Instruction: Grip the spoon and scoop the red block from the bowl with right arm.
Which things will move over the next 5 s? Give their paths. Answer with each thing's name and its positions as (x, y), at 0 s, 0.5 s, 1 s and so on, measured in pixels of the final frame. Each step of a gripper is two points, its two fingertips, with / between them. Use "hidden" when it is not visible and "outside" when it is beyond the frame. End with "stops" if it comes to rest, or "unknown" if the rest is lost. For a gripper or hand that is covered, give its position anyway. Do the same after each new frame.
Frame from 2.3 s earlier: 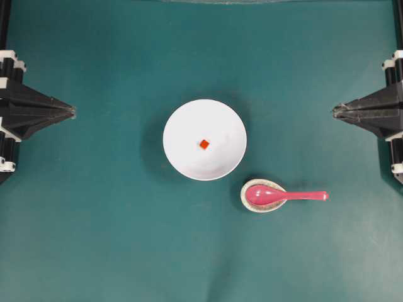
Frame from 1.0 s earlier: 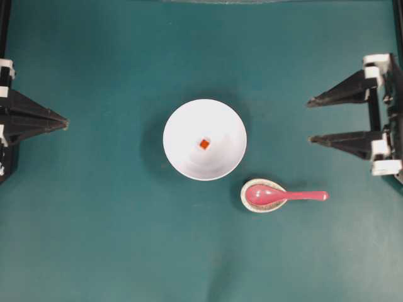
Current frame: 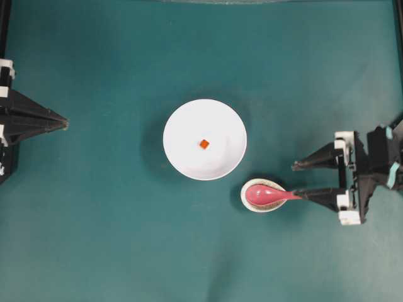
robot's right gripper: (297, 200)/(297, 161) (298, 212)/(297, 174) (302, 211)/(300, 174) (299, 214)/(298, 177) (299, 211)/(298, 180) (300, 210)/(299, 179) (299, 208)/(298, 180) (299, 205)/(298, 184) (300, 207)/(299, 182) (302, 213)/(299, 178) (301, 214)/(298, 179)

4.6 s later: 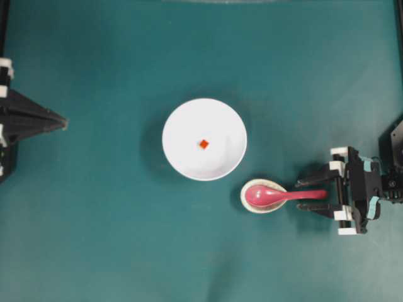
pink spoon: (283, 196) (283, 196) (283, 196) (283, 196) (283, 196) (283, 196) (282, 196) (279, 193) (257, 157) (243, 125) (238, 124)
robot's right gripper: (301, 213)/(299, 178) (301, 214)/(298, 179) (301, 211)/(300, 180) (302, 211)/(301, 181) (302, 211)/(301, 181) (302, 207)/(301, 185) (301, 207)/(300, 186) (304, 207)/(302, 185) (283, 170)/(285, 150) (267, 136)/(270, 114) (272, 131)/(274, 108)

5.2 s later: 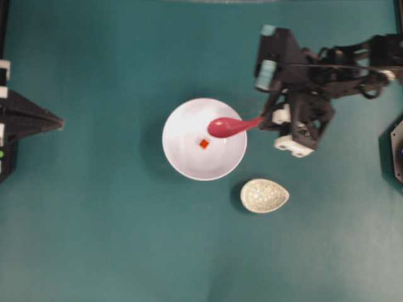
pink spoon: (236, 126) (225, 129) (228, 135) (232, 142) (229, 143) (220, 142) (210, 142) (203, 143) (195, 143) (198, 139) (210, 133)
small red block: (204, 144) (204, 144) (204, 144) (205, 144) (203, 144) (196, 145) (186, 145) (179, 145) (177, 141) (181, 138) (194, 131)
robot's left gripper: (62, 113)/(61, 121) (59, 107)/(59, 114) (57, 105)/(57, 113) stops
robot's right gripper: (260, 132)/(263, 111) (243, 135)/(249, 114) (244, 139)/(251, 119) (251, 146)/(258, 127) (250, 148)/(257, 129) (238, 147)/(244, 128) (228, 151)/(234, 131) (220, 150)/(226, 130) (211, 149)/(218, 130) (215, 148)/(222, 129) (231, 143)/(237, 124)

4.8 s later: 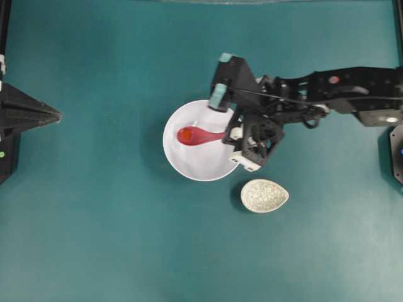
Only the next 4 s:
pink spoon: (203, 136) (221, 130) (220, 126) (216, 123) (212, 119) (208, 115) stops
small red block: (186, 134) (205, 127) (204, 123) (198, 119) (195, 116) (191, 112) stops
robot's right gripper: (223, 145)/(229, 126) (245, 141)/(251, 122) (246, 140)/(251, 120) (235, 135)/(240, 115) (225, 130)/(230, 108) (238, 128)/(243, 106) stops

